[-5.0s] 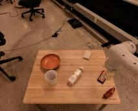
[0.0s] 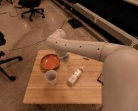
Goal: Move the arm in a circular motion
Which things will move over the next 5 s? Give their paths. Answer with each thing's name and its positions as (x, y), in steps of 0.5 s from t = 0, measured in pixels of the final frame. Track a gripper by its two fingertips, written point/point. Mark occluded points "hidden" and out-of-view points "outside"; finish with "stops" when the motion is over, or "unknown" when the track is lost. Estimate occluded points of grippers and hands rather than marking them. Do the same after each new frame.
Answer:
robot's right gripper: (70, 71)/(64, 62) (70, 68)/(65, 60) (71, 67)/(66, 58) (72, 66)/(66, 57) (72, 66)/(67, 57) (73, 65)/(68, 57) (73, 61)/(68, 53) (77, 58)/(73, 50) (82, 57)/(79, 49) (88, 58)/(85, 49) (96, 60)/(94, 51)

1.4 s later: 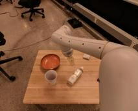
robot's right gripper: (72, 66)/(67, 58) (72, 66)/(67, 57) (73, 66)/(67, 57) (72, 62)/(68, 54) (76, 58)/(72, 50) (81, 57)/(78, 49) (87, 58)/(84, 49) (93, 59)/(91, 50) (109, 67)/(107, 56) (113, 73)/(109, 61) (99, 79)/(95, 66)

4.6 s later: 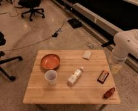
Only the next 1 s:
robot's right gripper: (111, 74)/(107, 62) (96, 80)/(92, 67) (81, 83)/(76, 69)

